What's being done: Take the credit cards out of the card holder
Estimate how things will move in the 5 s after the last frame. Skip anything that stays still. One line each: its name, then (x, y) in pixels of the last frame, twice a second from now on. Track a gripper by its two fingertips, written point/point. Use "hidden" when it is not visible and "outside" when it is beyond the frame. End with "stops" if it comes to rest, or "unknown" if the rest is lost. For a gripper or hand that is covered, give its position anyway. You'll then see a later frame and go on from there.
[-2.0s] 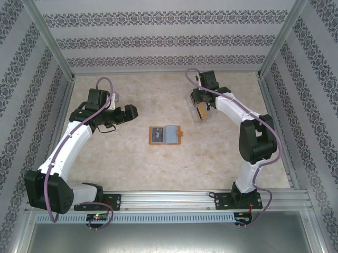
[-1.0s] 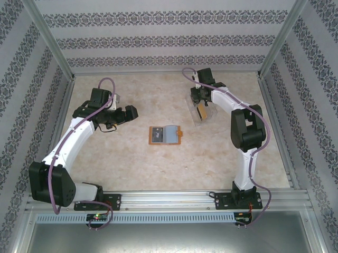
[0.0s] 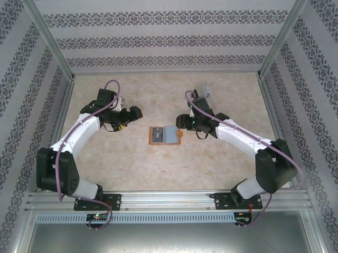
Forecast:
robot's left gripper: (128, 125)/(141, 117) (141, 130)/(154, 124) (148, 133)/(154, 130) (151, 133)/(154, 132) stops
robot's right gripper: (179, 122)/(188, 123) (164, 135)/(169, 136) (162, 135)/(164, 136) (163, 135)/(165, 136) (163, 135)/(165, 136) (162, 134)/(164, 135) (163, 134)/(164, 135) (162, 134)/(164, 135) (165, 135)/(166, 135) (164, 134)/(166, 135) (163, 135)/(164, 136)

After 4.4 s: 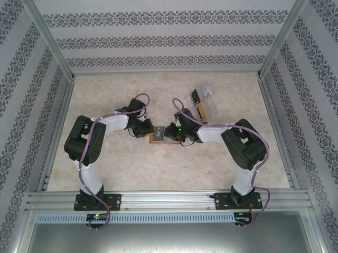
black VIP card: (158, 134) (159, 134) (159, 134) (161, 134) (162, 134) (162, 134) (162, 134) (162, 134) (170, 132) (170, 121) (164, 110)
robot's left gripper: (152, 134)/(153, 133) (152, 134)/(153, 133) (152, 134)/(153, 133) (152, 134)/(153, 133) (154, 128)/(155, 127) (156, 133)/(156, 133) (156, 133)/(156, 133) (156, 133)/(156, 133) (155, 133)/(157, 133) (149, 122)/(159, 116) (159, 114)/(163, 109)
robot's right gripper: (165, 134)/(166, 135) (163, 135)/(164, 136) (163, 135)/(163, 135) (167, 135)/(167, 135) (167, 135)/(168, 135) (168, 135)/(168, 135) (166, 134)/(168, 136) (166, 135)/(167, 135) (174, 133)/(175, 133) (174, 122)/(174, 122) (169, 111)/(169, 111)

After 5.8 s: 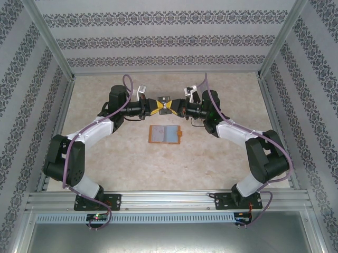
black VIP card: (165, 105) (181, 97) (192, 93) (195, 97) stops
robot's left gripper: (162, 107)/(162, 107) (139, 119)/(146, 111) (120, 125)/(133, 116) (118, 127)/(132, 118) (119, 128)/(133, 119) (120, 129)/(134, 120) (121, 129)/(135, 120) (124, 128)/(137, 119) (126, 129)/(139, 120) (136, 132)/(146, 126) (148, 137)/(153, 135)
robot's right gripper: (166, 106)/(166, 106) (178, 101)/(178, 101) (194, 92)/(194, 92) (196, 94)/(196, 94) (198, 94)/(198, 94) (196, 96)/(200, 95) (192, 98)/(200, 97) (165, 128)/(177, 127) (161, 136)/(171, 135) stops

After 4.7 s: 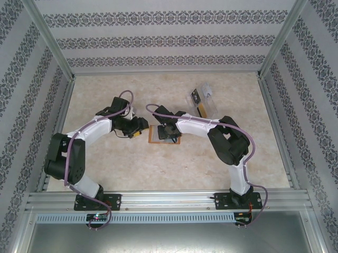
white card with magnetic stripe: (158, 134) (158, 134) (158, 134) (158, 134) (158, 134) (158, 134) (158, 134) (158, 133) (160, 133) (164, 133) (169, 133)
robot's left gripper: (141, 133)/(149, 129) (151, 137)/(155, 135) (152, 138)/(156, 136) (153, 138)/(157, 136) (152, 137)/(156, 136) (153, 138)/(156, 136) (154, 136)/(157, 135) (155, 136)/(159, 135) (157, 135)/(161, 134) (163, 132)/(170, 128) (166, 135)/(173, 129)
robot's right gripper: (163, 135)/(171, 134) (164, 135)/(169, 134) (164, 135)/(169, 134) (164, 134)/(169, 134) (165, 134)/(169, 134) (165, 134)/(169, 134) (165, 134)/(169, 134) (165, 134)/(169, 134) (168, 129)/(174, 130) (177, 124)/(184, 126) (179, 124)/(186, 126)

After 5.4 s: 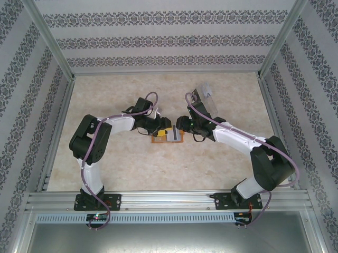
white card with magnetic stripe: (172, 133) (172, 133) (172, 133) (172, 133) (172, 133) (172, 133) (169, 133) (167, 132) (167, 132) (167, 132) (164, 124)
robot's left gripper: (167, 133)/(173, 129) (166, 133)/(170, 131) (164, 133)/(168, 131) (164, 135)/(168, 133) (166, 135)/(168, 134) (166, 135)/(168, 134) (164, 133)/(165, 133) (161, 133)/(161, 133) (162, 133)/(162, 133) (164, 133)/(164, 132) (154, 120)/(155, 120)
robot's right gripper: (179, 124)/(186, 126) (178, 128)/(182, 129) (177, 130)/(179, 131) (175, 132)/(178, 133) (175, 132)/(178, 133) (175, 132)/(178, 133) (175, 132)/(179, 133) (174, 130)/(177, 131) (171, 135)/(174, 135) (171, 135)/(173, 135) (170, 126)/(175, 127)

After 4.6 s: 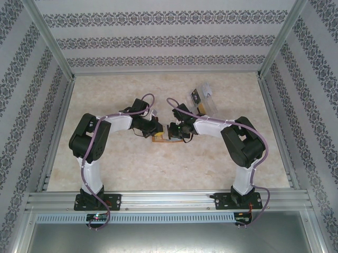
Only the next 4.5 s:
white card with magnetic stripe: (167, 132) (164, 122) (160, 112) (160, 108) (167, 105) (183, 100) (199, 95) (208, 92) stops
robot's left gripper: (164, 133)/(164, 133) (154, 118)/(154, 117) (157, 112)/(158, 112) (154, 110)/(155, 108) (127, 113)/(140, 105) (119, 115)/(134, 109) stops
robot's right gripper: (171, 135)/(173, 135) (168, 122)/(175, 123) (161, 110)/(165, 113) (162, 107)/(162, 108) (181, 101)/(181, 101) (209, 86)/(209, 86) (208, 88)/(208, 88) (207, 89)/(208, 89) (210, 83)/(211, 83) (209, 89)/(209, 89)

